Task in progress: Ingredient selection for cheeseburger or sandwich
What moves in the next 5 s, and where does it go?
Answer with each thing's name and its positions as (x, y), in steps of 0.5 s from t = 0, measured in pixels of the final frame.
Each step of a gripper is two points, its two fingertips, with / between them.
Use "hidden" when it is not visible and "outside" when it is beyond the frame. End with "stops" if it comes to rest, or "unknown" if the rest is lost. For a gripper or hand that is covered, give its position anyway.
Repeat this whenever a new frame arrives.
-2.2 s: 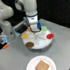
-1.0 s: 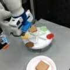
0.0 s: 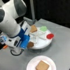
robot gripper: (25, 43)/(29, 36) (26, 45)/(30, 38) (26, 46)/(28, 38) (26, 47)/(27, 39) (27, 49)/(28, 42) (28, 49)/(28, 42) (28, 49)/(28, 42) (28, 49)/(28, 42) (28, 49)/(28, 41) (29, 48)/(28, 40) (29, 47)/(28, 41)

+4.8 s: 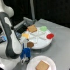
brown burger patty: (30, 45) (30, 44) (30, 44) (30, 44) (29, 44) (28, 43) (28, 44) (28, 45) (29, 48) (32, 51) (36, 55)
robot gripper: (29, 48)/(28, 40) (29, 46)/(28, 42) (29, 45)/(29, 43) (29, 45)/(29, 44) (28, 44)/(28, 43) (26, 44)/(26, 43) (26, 45)/(26, 44) (25, 46)/(25, 45) (27, 48)/(27, 47) (30, 51)/(30, 50) (34, 55)/(35, 54)

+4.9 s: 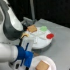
brown burger patty: (35, 54) (39, 59) (42, 63) (43, 67) (43, 67) (43, 67) (44, 67) (44, 67) (44, 67) (44, 67) (43, 67)
robot gripper: (33, 54)/(34, 53) (37, 59)/(38, 58) (40, 63)/(40, 62) (42, 66)/(42, 66) (42, 67)/(42, 66) (42, 67)/(42, 66) (42, 67)/(42, 66) (43, 66)/(43, 65) (42, 66)/(43, 65) stops

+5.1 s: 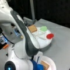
brown burger patty: (43, 67) (43, 67) (43, 66) stops
robot gripper: (42, 66)/(42, 65) (42, 66)/(42, 65) (41, 68)/(42, 64) (40, 69)/(42, 61) (39, 68)/(42, 60) (37, 61)/(40, 53) (34, 53)/(38, 45) (31, 43)/(36, 37) (31, 37)/(35, 31) (33, 35)/(37, 30) (34, 36)/(38, 31)

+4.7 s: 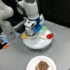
yellow cheese slice: (25, 36) (25, 36) (25, 36) (25, 36) (25, 36) (25, 36) (25, 36) (25, 36) (25, 37) (25, 38) (25, 39)
bread slice: hidden hidden hidden hidden hidden hidden hidden hidden (31, 29) (30, 30) (28, 30)
green lettuce leaf: (43, 29) (43, 29) (43, 29) (43, 29) (43, 29) (43, 29) (43, 29) (43, 29) (42, 28) (41, 28) (40, 28)
red tomato slice: (50, 36) (50, 36) (50, 36) (50, 36) (50, 36) (50, 36) (50, 36) (50, 36) (50, 35) (50, 35) (49, 33)
robot gripper: (34, 35)/(38, 30) (34, 36)/(38, 31) (35, 38)/(38, 32) (35, 38)/(38, 33) (35, 39)/(38, 34) (35, 40)/(38, 35) (35, 40)/(37, 35) (35, 40)/(37, 35) (35, 41)/(36, 35) (36, 41)/(36, 34) (37, 41)/(36, 34)

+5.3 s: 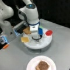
yellow cheese slice: (25, 40) (25, 40) (26, 42) (27, 42) (28, 43) (29, 44) (29, 44) (29, 44) (29, 44) stops
bread slice: (28, 31) (27, 31) (26, 32) (26, 33) (25, 34) (25, 35) (25, 35) (25, 35) (25, 36) stops
green lettuce leaf: (39, 28) (38, 28) hidden hidden (33, 29) (32, 29) (32, 29) (32, 29) (32, 29) stops
red tomato slice: (49, 33) (48, 32) (48, 31) (47, 30) (46, 29) (45, 29) (45, 29) (45, 29) (45, 29) (44, 29) (44, 29)
robot gripper: (38, 41)/(35, 34) (39, 41)/(35, 34) (39, 40)/(35, 34) (40, 40)/(36, 34) (41, 39)/(36, 34) (41, 39)/(36, 34) (41, 38)/(36, 34) (41, 38)/(36, 33) (41, 38)/(36, 33) (40, 36)/(36, 31) (40, 36)/(35, 31)

